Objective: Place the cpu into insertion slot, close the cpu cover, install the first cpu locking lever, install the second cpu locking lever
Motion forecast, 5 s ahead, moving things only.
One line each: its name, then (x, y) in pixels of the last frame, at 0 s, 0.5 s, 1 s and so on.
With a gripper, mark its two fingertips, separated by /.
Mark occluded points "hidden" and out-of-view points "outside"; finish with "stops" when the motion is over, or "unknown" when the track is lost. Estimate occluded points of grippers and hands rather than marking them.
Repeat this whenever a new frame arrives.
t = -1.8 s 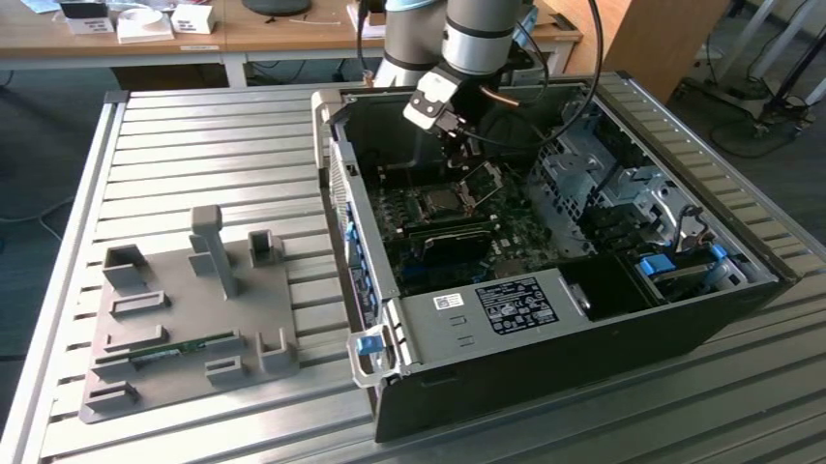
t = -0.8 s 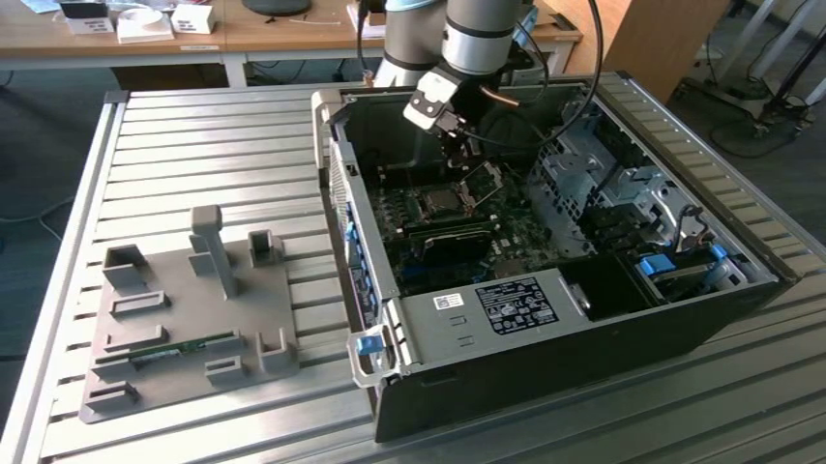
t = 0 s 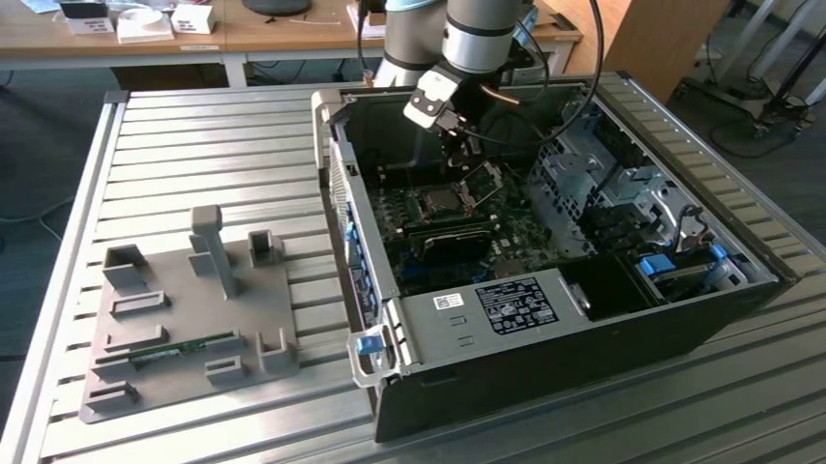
gripper: (453, 175)/(453, 174) (453, 175)/(453, 174) (454, 174)/(454, 174) (457, 174)/(457, 174) (458, 174)/(458, 174) (458, 173)/(458, 173) (459, 172)/(458, 172) (461, 172)/(461, 172) (467, 171)/(466, 171) (471, 171)/(471, 170) (474, 170)/(474, 170)

